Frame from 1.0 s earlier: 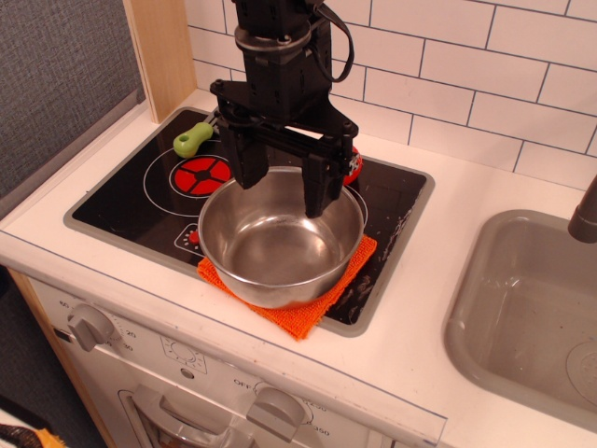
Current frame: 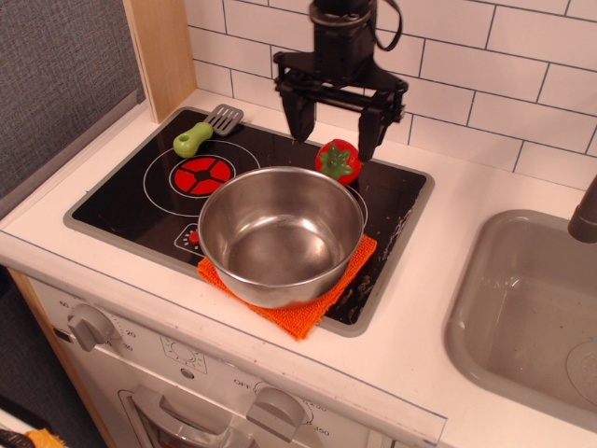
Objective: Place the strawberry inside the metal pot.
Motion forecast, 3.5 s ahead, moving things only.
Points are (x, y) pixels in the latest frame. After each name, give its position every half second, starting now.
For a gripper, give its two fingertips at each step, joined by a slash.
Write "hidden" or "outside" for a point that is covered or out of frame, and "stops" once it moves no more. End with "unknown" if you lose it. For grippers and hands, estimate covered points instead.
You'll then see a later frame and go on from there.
red toy strawberry: (339, 162) (339, 162) (343, 163) (345, 107) (295, 156) (261, 223) (258, 229) (258, 222)
black robot gripper: (301, 140)/(366, 159) (311, 150)/(370, 169) (316, 165)/(368, 181) (316, 111)/(373, 124) (267, 160)/(326, 180) (229, 208)/(293, 235) (226, 207)/(293, 235) (228, 200)/(296, 228)

